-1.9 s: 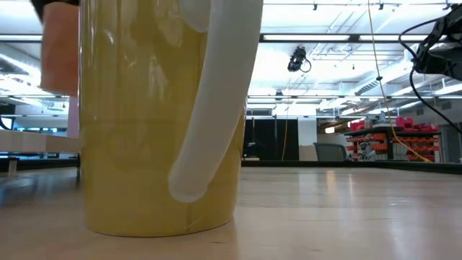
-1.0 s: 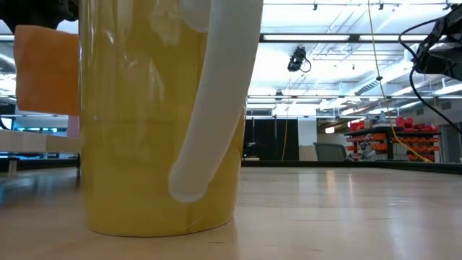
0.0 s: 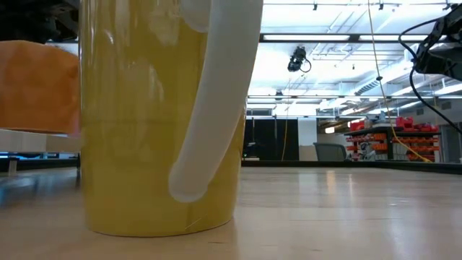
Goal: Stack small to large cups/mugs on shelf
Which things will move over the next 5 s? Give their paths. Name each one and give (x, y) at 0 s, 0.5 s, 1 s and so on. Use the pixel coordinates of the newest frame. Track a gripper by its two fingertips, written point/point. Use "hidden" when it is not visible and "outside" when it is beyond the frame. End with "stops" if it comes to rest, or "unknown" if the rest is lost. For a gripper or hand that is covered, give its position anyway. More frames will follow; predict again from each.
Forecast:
orange mug: (45, 87) (40, 92) (42, 96) (47, 96) (51, 96) (55, 96) (59, 97) stops
left gripper: (25, 72)/(17, 72) (22, 78)/(14, 78) (25, 82)/(14, 82) (39, 75)/(14, 72) (57, 60)/(30, 56) (77, 40)/(55, 34) (97, 20)/(81, 13) outside outside (66, 27)/(58, 29) (70, 27)/(63, 29)
right gripper: (417, 61)/(430, 52) (417, 61)/(430, 52) (417, 61)/(430, 52) (417, 61)/(430, 52) (417, 61)/(430, 52) (417, 61)/(430, 52) (417, 61)/(430, 52) (418, 60)/(430, 51) (419, 59)/(430, 51) (395, 31)/(398, 25) (364, 12)/(364, 6)

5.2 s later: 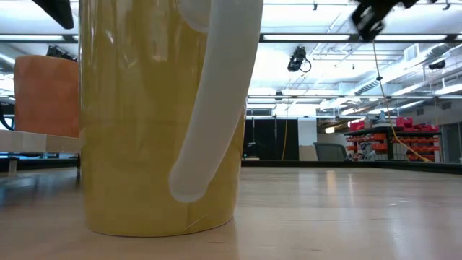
left gripper: (73, 27)/(66, 29) (90, 32)/(84, 32) (90, 32)/(84, 32) (90, 32)/(84, 32) (90, 32)/(84, 32) (90, 32)/(84, 32) (90, 32)/(84, 32) (90, 32)/(84, 32) outside outside outside
right gripper: (352, 9)/(351, 1) (261, 31)/(262, 26) (220, 69)/(220, 63) (170, 79)/(170, 74) (137, 92)/(137, 87) (121, 95)/(121, 89) (121, 89)/(121, 83) (164, 66)/(164, 61) (242, 30)/(242, 25) (348, 27)/(351, 20) (364, 38)/(367, 31)

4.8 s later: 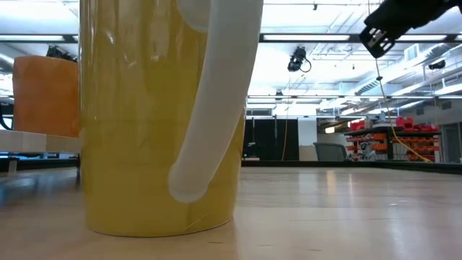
yellow mug with white handle: (166, 108) (166, 108) (166, 108) (166, 108) (166, 108) (166, 108) (166, 108) (166, 108) (166, 108) (164, 107) (202, 64)
right gripper: (362, 32)/(365, 23) (367, 48)/(370, 42) (366, 48)/(369, 42) (367, 52)/(371, 46) (368, 53)/(372, 48) (368, 53)/(372, 48) (368, 53)/(372, 48) (368, 53)/(372, 48) (367, 56)/(371, 50) stops

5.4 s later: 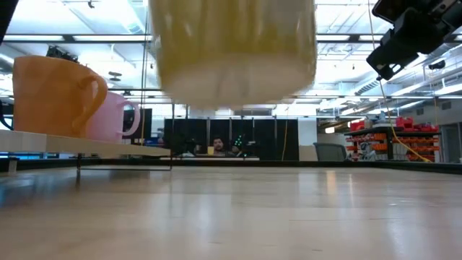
yellow mug with white handle: (233, 29) (222, 13) (222, 4) (227, 15) (188, 16) (76, 22) (13, 32) (7, 39) (6, 46) (4, 47) (1, 47)
right gripper: (369, 58)/(373, 52) (376, 57)/(380, 51) (387, 55)/(392, 50) (406, 50)/(410, 44) (416, 46)/(419, 40) stops

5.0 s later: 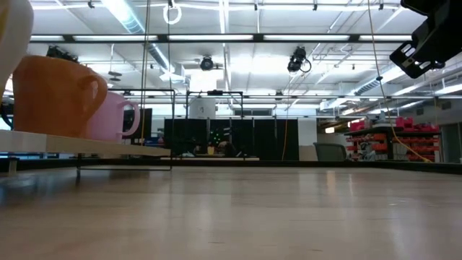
yellow mug with white handle: (1, 47) (3, 56) (1, 55) (1, 49) (1, 51) (2, 60) (3, 62) stops
right gripper: (415, 45)/(419, 39) (415, 45)/(419, 39) (415, 45)/(419, 39) (415, 45)/(419, 39) (415, 45)/(419, 39) (415, 45)/(419, 39) (415, 45)/(419, 39) (415, 45)/(419, 39) (415, 45)/(419, 39) (404, 49)/(407, 44) (390, 55)/(391, 50)

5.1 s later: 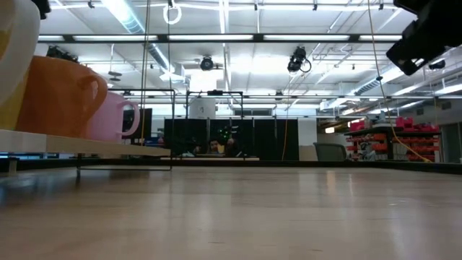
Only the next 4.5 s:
left gripper: (43, 19)/(7, 18) outside outside outside (72, 49)/(67, 49) (75, 51)/(68, 51) (75, 49)/(67, 49) (98, 43)/(92, 43) outside outside
right gripper: (387, 56)/(388, 51) (370, 54)/(370, 49) stops

